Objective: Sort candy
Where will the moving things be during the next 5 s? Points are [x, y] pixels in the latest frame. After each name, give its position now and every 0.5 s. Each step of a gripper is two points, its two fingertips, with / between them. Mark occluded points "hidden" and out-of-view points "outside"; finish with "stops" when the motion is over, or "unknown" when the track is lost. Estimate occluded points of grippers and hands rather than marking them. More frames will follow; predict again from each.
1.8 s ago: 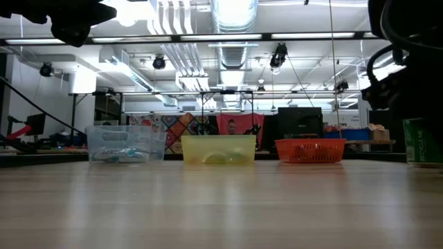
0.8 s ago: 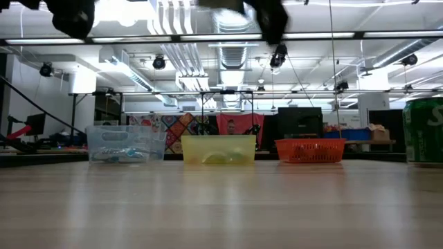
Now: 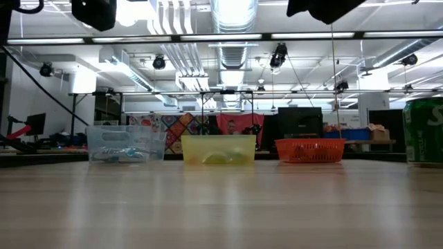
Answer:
blue and silver wrapped candy: hidden hidden hidden [126, 64] [136, 84] [145, 111] [137, 118] [121, 142] [115, 147] stops
robot's left gripper: outside outside outside [133, 49]/[134, 49] [139, 58]/[140, 58] [134, 120]/[134, 120] [131, 120]/[134, 121] [120, 119]/[124, 122] [129, 101]/[132, 100] [135, 76]/[132, 72] [137, 83]/[135, 81]
robot's right gripper: outside outside outside [168, 17]/[179, 32] [171, 27]/[182, 39] [176, 38]/[187, 50] [176, 38]/[187, 50] [184, 51]/[195, 62] [201, 69]/[212, 83] [298, 91]/[308, 114] [436, 132]/[442, 143]

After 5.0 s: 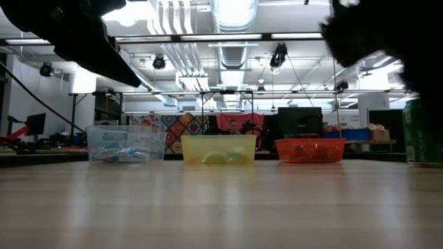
white and teal wrapped candy: hidden hidden hidden [396, 155] [290, 118] [222, 113] [219, 136] [219, 152] stops
robot's left gripper: [137, 83]/[135, 81] [145, 72]/[143, 69] [146, 71]/[144, 69] [146, 71]/[145, 69] [151, 61]/[150, 59] [139, 38]/[136, 35] [132, 33]/[130, 28] [129, 43]/[127, 38] [131, 46]/[129, 42] [132, 53]/[131, 48] [132, 54]/[131, 50]
robot's right gripper: [436, 132]/[442, 143] outside outside [441, 182]/[441, 182] [279, 107]/[279, 107] [218, 106]/[218, 107] [222, 131]/[225, 132] [210, 117]/[219, 123] [208, 101]/[216, 113] [389, 127]/[391, 134] outside

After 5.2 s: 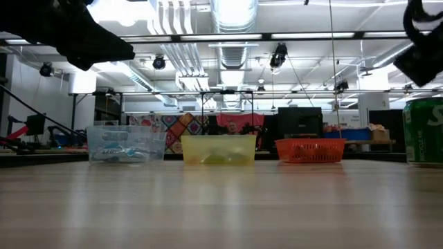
pink wrapped candy: hidden hidden [392, 133] [279, 122] [211, 118] [214, 122] [217, 138] [217, 152] stops
robot's left gripper: [132, 54]/[131, 50] [132, 54]/[131, 50] [132, 54]/[131, 50] [133, 53]/[132, 48] [135, 45]/[134, 40] [136, 42]/[135, 36] [138, 51]/[138, 45] [141, 53]/[141, 47] stops
robot's right gripper: outside outside [388, 135]/[388, 135] [201, 78]/[201, 78] [206, 110]/[206, 110] [209, 115]/[209, 115] [213, 117]/[215, 117] [213, 104]/[221, 106] [234, 87]/[239, 96] [390, 98]/[392, 106] outside

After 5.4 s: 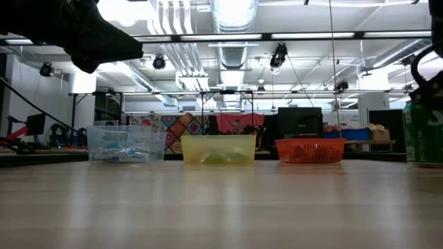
small reddish wrapped candy: hidden hidden [258, 75] [228, 110] [223, 124] [225, 154] stops
robot's left gripper: [141, 53]/[140, 48] [141, 52]/[140, 46] [125, 16]/[123, 11] [116, 24]/[113, 20] [103, 41]/[99, 38] [94, 45]/[88, 41] [86, 48]/[77, 43] [102, 63]/[98, 58] [103, 68]/[99, 63] [103, 72]/[99, 67] [103, 72]/[99, 68]
robot's right gripper: outside outside [267, 79]/[267, 79] [219, 100]/[220, 100] [219, 119]/[226, 120] [206, 110]/[213, 113] [224, 93]/[229, 97] [264, 62]/[264, 66] [274, 72]/[274, 80] [275, 80]/[276, 88] [307, 66]/[303, 74]

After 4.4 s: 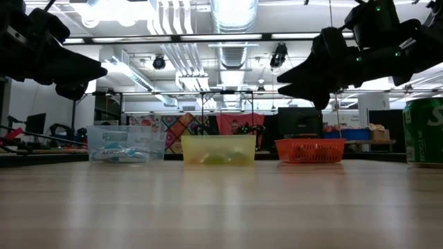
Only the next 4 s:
robot's right gripper: [275, 80]/[276, 91] [302, 69]/[299, 76] [335, 71]/[329, 78] [371, 57]/[354, 67] [371, 59]/[354, 70] stops

